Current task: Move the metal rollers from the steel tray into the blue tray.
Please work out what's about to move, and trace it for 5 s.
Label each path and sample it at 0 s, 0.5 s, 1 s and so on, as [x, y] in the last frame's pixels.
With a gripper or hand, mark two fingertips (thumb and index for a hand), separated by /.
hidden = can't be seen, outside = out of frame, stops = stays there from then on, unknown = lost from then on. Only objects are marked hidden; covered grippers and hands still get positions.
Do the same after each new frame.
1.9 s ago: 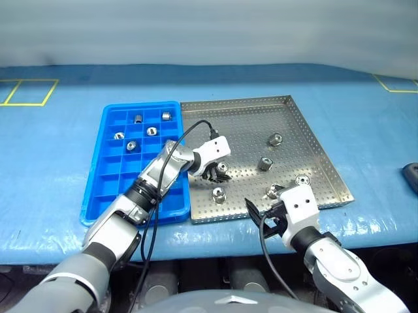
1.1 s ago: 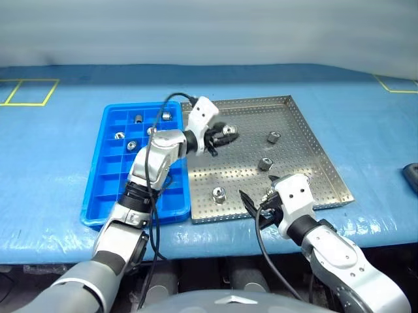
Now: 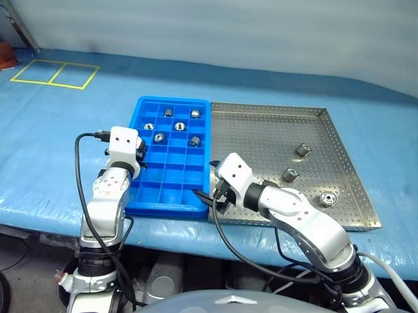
metal roller: [137, 143] hidden hidden [112, 165] [110, 166] [107, 168] [112, 164] hidden [144, 152] hidden [125, 158]
metal roller: hidden hidden [226, 196] [220, 195] [218, 195] [213, 190] [204, 140] [153, 155] [155, 168] [153, 173] hidden
metal roller: hidden hidden [281, 195] [276, 192] [273, 190] [270, 189] [274, 191] hidden [303, 207] [299, 204] hidden
metal roller: [291, 175] [289, 174] [277, 169] [267, 164] [264, 163] [261, 162] [266, 164] [284, 172] [294, 177] [292, 176] [281, 171]
metal roller: [328, 199] [326, 198] [315, 189] [304, 182] [300, 180] [298, 179] [303, 182] [321, 194] [331, 202] [329, 200] [319, 192]
metal roller: [304, 150] [302, 150] [288, 144] [277, 139] [273, 137] [270, 137] [276, 139] [297, 147] [308, 153] [306, 152] [293, 146]
left gripper: [132, 141]/[144, 142] [132, 136]/[158, 139] [193, 122]/[212, 140] [222, 160]/[224, 187] [221, 186]/[217, 209] [215, 183]/[217, 199] [202, 131]/[214, 143] [145, 149]/[163, 155] [147, 162]/[164, 168] [151, 152]/[176, 162] [207, 141]/[228, 161]
right gripper: [191, 190]/[210, 162] [204, 188]/[225, 163] [239, 197]/[266, 180] [248, 204]/[278, 191] [246, 202]/[276, 190] [243, 198]/[272, 185] [234, 190]/[263, 173] [197, 186]/[214, 160] [187, 193]/[205, 166] [197, 191]/[217, 167] [239, 195]/[267, 179]

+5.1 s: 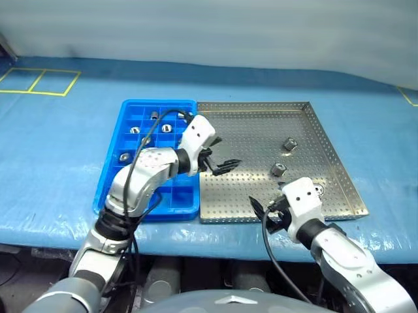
metal roller: [125, 158] [107, 168] [102, 171] [99, 173] [97, 174] [100, 172] [114, 164] hidden [150, 150] [148, 150] hidden
metal roller: hidden [126, 185] [121, 188] [118, 190] [116, 191] [116, 191] hidden [152, 173] [162, 170] [161, 170] [159, 169]
metal roller: hidden [270, 190] [267, 187] [264, 185] [265, 180] [267, 163] [216, 143] [160, 161] [141, 177] [136, 187] [136, 192]
metal roller: [278, 170] [261, 163] hidden hidden hidden hidden hidden [290, 175] [301, 181] stops
metal roller: [317, 190] [298, 179] [293, 176] [289, 174] [288, 173] [291, 175] [304, 183] [328, 199] [339, 209] stops
metal roller: [290, 144] [270, 137] [264, 135] [261, 134] [259, 134] [262, 135] [278, 140] [304, 151] [317, 157] stops
left gripper: [221, 139]/[241, 161] [268, 160]/[285, 183] [270, 170]/[282, 191] [268, 175]/[276, 196] [268, 174]/[275, 187] [267, 156]/[281, 172] [213, 134]/[229, 149] [155, 153]/[172, 165] [135, 171]/[152, 181] [129, 175]/[149, 185] [157, 134]/[184, 149]
right gripper: [249, 196]/[278, 183] [270, 214]/[304, 207] [271, 211]/[306, 205] [271, 209]/[306, 203] [268, 207]/[304, 201] [256, 197]/[289, 188] [218, 181]/[243, 160] [185, 186]/[202, 159] [180, 191]/[195, 164] [181, 192]/[199, 165] [202, 185]/[223, 163]

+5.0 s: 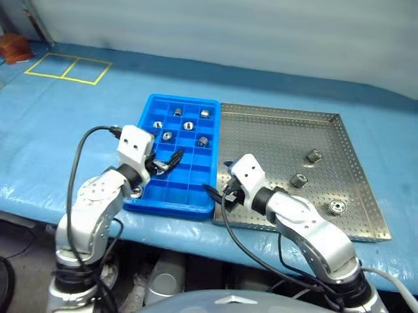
metal roller: hidden [112, 165] [114, 164] [118, 162] [124, 158] [147, 150] [173, 144] [180, 143] [178, 143] [161, 146] [130, 158]
metal roller: [159, 169] [134, 181] [131, 182] [134, 181] [140, 177] hidden [183, 165] [189, 164] [187, 164] hidden [134, 181]
metal roller: [136, 192] [110, 207] [106, 209] [110, 206] [116, 202] hidden [157, 181] [163, 178] hidden [146, 185] [120, 200]
metal roller: [299, 180] [271, 167] [266, 165] [263, 161] [240, 134] [200, 133] [193, 144] [210, 144] [215, 155] [199, 153] [170, 158]
metal roller: [336, 207] [309, 186] [305, 183] [308, 186] [315, 191] [338, 209] [364, 234] [372, 243] [370, 239] [353, 221] [320, 195]
metal roller: [314, 156] [281, 142] [277, 139] [282, 141] [290, 144] [316, 157] [347, 175] [357, 181] [354, 179] [333, 165] [295, 147]
left gripper: [157, 134]/[184, 149] [212, 149]/[237, 167] [222, 156]/[245, 176] [212, 156]/[237, 173] [187, 145]/[216, 156] [153, 148]/[181, 158] [144, 154]/[175, 162] [154, 149]/[184, 160] [159, 149]/[189, 161] [184, 151]/[210, 165] [200, 153]/[225, 169]
right gripper: [202, 185]/[223, 163] [244, 169]/[270, 162] [253, 162]/[279, 160] [252, 155]/[273, 155] [233, 132]/[249, 130] [193, 135]/[206, 127] [185, 145]/[201, 138] [202, 145]/[217, 139] [203, 149]/[225, 141] [236, 138]/[265, 134] [279, 157]/[306, 160]

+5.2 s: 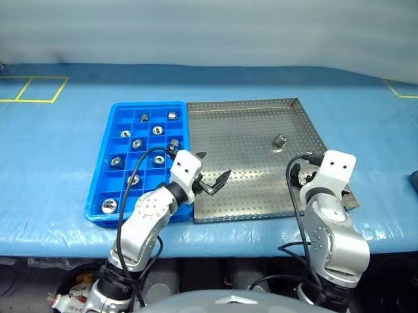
metal roller: [118, 162] [118, 162] [118, 162] [121, 161] [130, 158] [139, 154] [138, 154] [126, 159] [122, 160] stops
metal roller: [134, 181] [134, 180] [134, 180] [137, 179] [145, 177] [153, 174] [153, 175] [142, 179] stops
metal roller: [110, 206] [110, 206] [110, 206] [112, 205] [120, 200] [127, 196] [127, 196] [117, 202] stops
metal roller: [159, 160] [160, 160] [160, 160] [162, 160] [171, 158] [179, 157] [179, 157] [168, 160] [164, 160] stops
metal roller: [308, 184] [299, 182] [289, 179] [269, 165] [239, 169] [209, 172] [197, 175] hidden hidden hidden hidden
metal roller: [280, 140] [282, 141] [282, 140] [285, 141] [296, 146] [307, 151] [312, 153] hidden hidden hidden hidden
left gripper: [206, 153]/[231, 170] [205, 153]/[230, 170] [204, 152]/[229, 169] [199, 153]/[224, 170] [190, 160]/[213, 180] [181, 167]/[202, 190] [189, 167]/[210, 191] [215, 165]/[237, 188] [214, 169]/[235, 192] [212, 172]/[233, 194] [213, 173]/[234, 195]
right gripper: [296, 164]/[323, 171] [290, 170]/[313, 173] [281, 175]/[299, 173] [260, 166]/[276, 160] [230, 171]/[245, 162] [200, 175]/[215, 165] [208, 164]/[228, 155] [258, 135]/[287, 132] [270, 128]/[297, 133] [270, 131]/[296, 138] [259, 141]/[286, 144]
human hand: outside outside outside outside outside outside outside outside outside [308, 155]/[302, 151] [353, 195]/[348, 195]

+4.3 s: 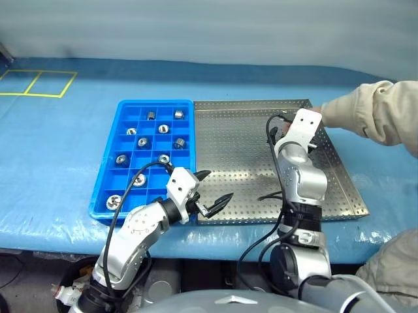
metal roller: [122, 160] [122, 160] [122, 160] [122, 160] [123, 159] [126, 158] [138, 154] [154, 149] [161, 146] [146, 151] [120, 160]
metal roller: [139, 180] [139, 180] [139, 180] [139, 180] [140, 180] [143, 178] [153, 174] [167, 170] [172, 168] [160, 171] hidden
metal roller: [114, 203] [115, 203] [115, 202] [115, 202] [115, 201] [116, 200] hidden [142, 186] [148, 184] hidden hidden
metal roller: [164, 160] [164, 160] [164, 160] [164, 160] [165, 159] [168, 159] [178, 156] [193, 155] [199, 155] [185, 155] hidden
metal roller: hidden hidden hidden hidden hidden [185, 177] [195, 176] hidden hidden [201, 176] [180, 178]
metal roller: hidden hidden hidden [243, 166] [244, 166] [238, 164] [195, 155] [184, 182] [186, 196] [172, 196] [159, 204]
left gripper: [212, 171]/[233, 193] [213, 172]/[234, 195] [213, 173]/[235, 196] [213, 175]/[234, 199] [211, 177]/[233, 200] [199, 175]/[221, 197] [159, 173]/[184, 194] [148, 183]/[174, 203] [156, 175]/[181, 198] [170, 154]/[189, 179] [180, 152]/[199, 174]
right gripper: [274, 127]/[300, 135] [263, 137]/[290, 142] [252, 147]/[280, 148] [235, 157]/[263, 154] [238, 165]/[256, 159] [231, 167]/[245, 160] [186, 160]/[202, 149] [176, 188]/[190, 175] [180, 195]/[198, 172] [213, 184]/[234, 164] [233, 194]/[258, 178]
human hand: [291, 140]/[283, 134] [335, 179]/[329, 177] [380, 219]/[375, 221] [417, 262]/[415, 268] outside outside outside outside outside outside [264, 140]/[260, 136]

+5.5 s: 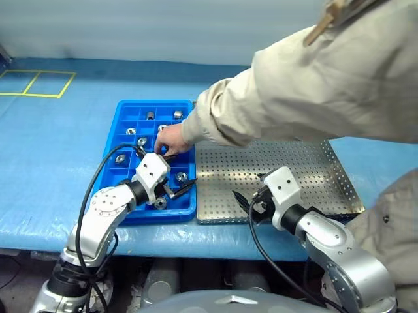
metal roller: [121, 160] [122, 159] [122, 159] [122, 159] [122, 159] [122, 159] [122, 159] [124, 158] [132, 155] [145, 151] [158, 147]
metal roller: hidden hidden hidden hidden hidden hidden hidden hidden [152, 174] [159, 172] [171, 169]
metal roller: hidden hidden hidden [223, 148] [234, 159] [244, 168] [244, 168] [240, 164] [216, 141] [202, 137] [201, 145]
metal roller: [181, 177] [182, 177] [182, 177] [182, 177] [182, 177] [182, 177] [182, 177] [184, 177] [190, 176] [195, 176] hidden
metal roller: [160, 203] [161, 203] [161, 203] [161, 203] [161, 203] [161, 203] [161, 203] [163, 202] [169, 200] [177, 198] [187, 196]
left gripper: [178, 155]/[197, 179] [176, 157]/[196, 179] [176, 158]/[196, 180] [177, 158]/[196, 180] [177, 158]/[196, 180] [178, 157]/[197, 180] [177, 159]/[197, 181] [174, 160]/[194, 182] [161, 160]/[184, 179] [151, 161]/[176, 180] [150, 162]/[175, 181]
right gripper: [232, 190]/[257, 175] [230, 192]/[255, 176] [229, 193]/[255, 176] [230, 188]/[255, 173] [231, 176]/[256, 167] [231, 163]/[256, 158] [236, 168]/[254, 162] [233, 167]/[247, 159] [209, 145]/[222, 137] [194, 141]/[208, 132] [194, 150]/[208, 140]
human hand: [165, 156]/[157, 153] [165, 156]/[153, 155] [188, 154]/[174, 148] [222, 149]/[211, 138] outside outside outside outside outside outside outside

